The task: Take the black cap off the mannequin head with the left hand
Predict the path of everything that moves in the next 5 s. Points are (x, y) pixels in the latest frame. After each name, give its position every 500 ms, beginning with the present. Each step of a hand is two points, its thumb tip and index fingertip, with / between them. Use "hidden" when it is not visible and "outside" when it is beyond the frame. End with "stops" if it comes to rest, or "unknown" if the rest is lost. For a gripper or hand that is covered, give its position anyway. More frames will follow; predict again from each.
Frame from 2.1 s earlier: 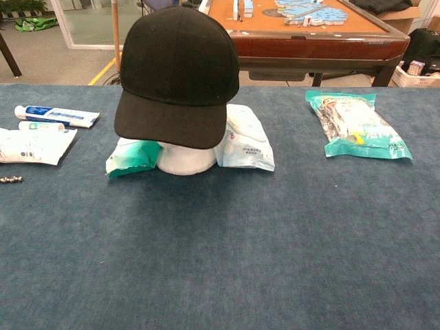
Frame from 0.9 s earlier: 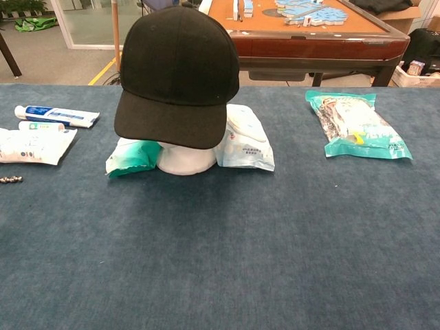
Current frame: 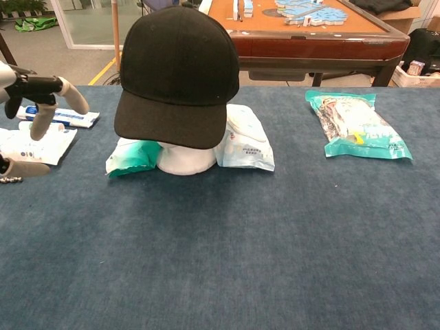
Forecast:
black baseball cap: (177, 78) (177, 78) (177, 78) (177, 78) (177, 78) (176, 76) (175, 73) (175, 71) (175, 65) (172, 66) (172, 63)
left robot hand: (48, 169)/(85, 111) (81, 166)/(111, 118) (98, 162)/(122, 120) (118, 155)/(133, 117) (133, 150)/(146, 112) (141, 140)/(149, 101) (143, 133)/(153, 85) (146, 126)/(149, 85) (148, 111)/(145, 87) (143, 106)/(136, 90) (142, 98)/(133, 82)

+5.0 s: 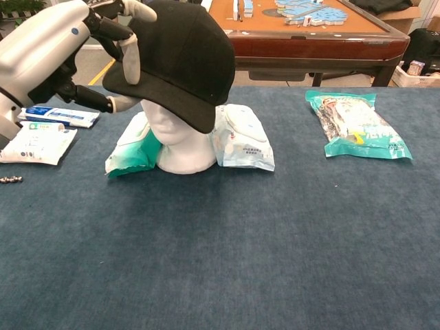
black baseball cap: (172, 63) (173, 53) (175, 46) (172, 40) (166, 34) (142, 33) (99, 45) (78, 43) (65, 71) (53, 92) (49, 103)
left robot hand: (142, 98)/(133, 82) (141, 72)/(128, 61) (140, 46)/(124, 36) (136, 21)/(119, 12) (135, 8)/(118, 1) outside outside outside (44, 19)/(27, 10) (20, 57)/(5, 45) (8, 82)/(0, 70)

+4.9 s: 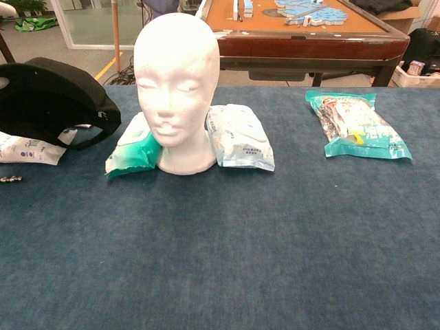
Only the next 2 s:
black baseball cap: (49, 102) (49, 109) (45, 141) (36, 152) (36, 167)

